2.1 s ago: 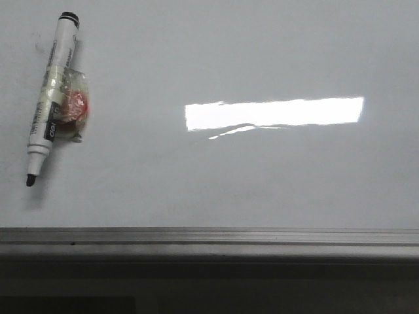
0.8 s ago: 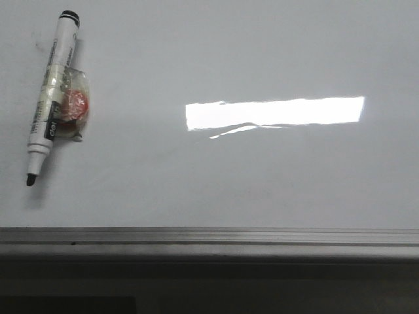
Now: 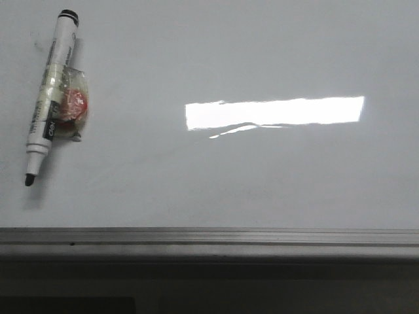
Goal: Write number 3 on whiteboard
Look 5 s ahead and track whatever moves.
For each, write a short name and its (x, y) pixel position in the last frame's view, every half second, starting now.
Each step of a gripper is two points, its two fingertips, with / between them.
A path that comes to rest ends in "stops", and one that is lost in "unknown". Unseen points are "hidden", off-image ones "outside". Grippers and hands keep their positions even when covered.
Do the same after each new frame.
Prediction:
white marker with taped red magnet: (51, 97) (51, 97) (51, 97) (59, 98) (69, 99) (103, 84) (114, 62) (117, 40) (120, 18) (155, 11) (189, 5)
left gripper: outside outside (7, 106)/(0, 114) (32, 120)/(20, 121) (64, 138)/(45, 129) (81, 142)/(64, 116) (60, 126)/(48, 89) (30, 105)/(24, 61) (1, 85)/(0, 33) outside outside

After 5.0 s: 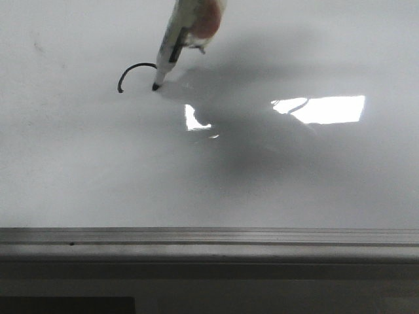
white marker with taped red magnet: (189, 5) (147, 25) (105, 46) (74, 52) (62, 61) (30, 86) (36, 112) (38, 117) stops
left gripper: outside outside (68, 110)/(33, 53) (102, 122)/(73, 95) (92, 122)/(67, 106) (63, 139)/(38, 129) (67, 123)/(39, 133) (12, 92)/(0, 121) outside outside outside
right gripper: outside outside (96, 22)/(123, 16) (72, 18)/(101, 14) outside outside outside outside outside outside outside

